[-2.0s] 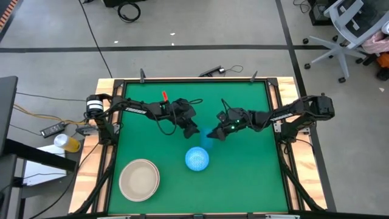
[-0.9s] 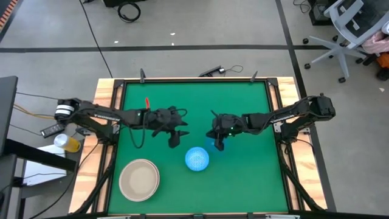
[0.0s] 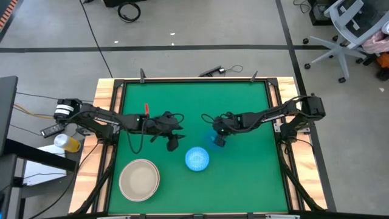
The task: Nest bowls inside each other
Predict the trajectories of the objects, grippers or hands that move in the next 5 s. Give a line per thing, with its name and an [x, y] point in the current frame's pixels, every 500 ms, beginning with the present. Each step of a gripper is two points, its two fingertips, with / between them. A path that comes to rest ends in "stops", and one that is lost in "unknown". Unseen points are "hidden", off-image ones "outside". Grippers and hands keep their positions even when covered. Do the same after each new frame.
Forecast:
translucent blue bowl: [215, 139] [195, 125] [192, 119] [172, 138] [140, 169] [138, 179] stops
light blue patterned bowl: [197, 159] [197, 159] [197, 159] [197, 159] [197, 159] [197, 158] [196, 148] [195, 138] [195, 128] [197, 122] [186, 128]
robot's left gripper: [183, 128]/[185, 135] [189, 117]/[191, 124] [185, 109]/[185, 111] [171, 126]/[171, 126] [142, 160]/[142, 160] [141, 163]/[141, 169] [148, 153]/[148, 164] [164, 124]/[168, 135] [183, 115]/[187, 125] [187, 112]/[191, 121] [187, 109]/[189, 114]
robot's right gripper: [217, 131]/[217, 131] [200, 114]/[201, 113] [197, 115]/[199, 112] [201, 122]/[205, 115] [203, 135]/[206, 129] [201, 139]/[204, 133] [198, 152]/[200, 146] [198, 140]/[198, 139] [200, 119]/[201, 118] [206, 111]/[206, 110] [201, 115]/[202, 113]

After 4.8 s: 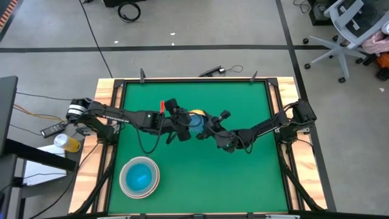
light blue patterned bowl: [196, 122] [171, 137] [142, 155] [136, 178] [138, 177] stops
robot's left gripper: [187, 109]/[191, 118] [177, 112]/[177, 112] [146, 142]/[146, 142] [141, 165]/[141, 165] [141, 161]/[140, 169] [150, 142]/[150, 156] [179, 138]/[178, 150] [158, 109]/[159, 114] [158, 125]/[158, 125] [158, 123]/[158, 123] [156, 119]/[156, 119]
robot's right gripper: [202, 112]/[203, 111] [195, 127]/[198, 122] [201, 130]/[204, 125] [198, 129]/[201, 124] [198, 127]/[201, 122] [197, 129]/[200, 124] [202, 153]/[200, 148] [212, 134]/[212, 129] [229, 129]/[229, 126] [241, 125]/[241, 121] [239, 128]/[239, 125]

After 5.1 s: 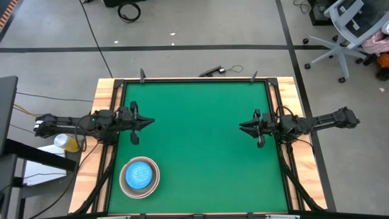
robot's left gripper: [154, 120]/[154, 120] [153, 124]/[153, 124] [147, 122]/[147, 122] [150, 126]/[150, 126] [149, 129]/[149, 129] [151, 129]/[151, 129] stops

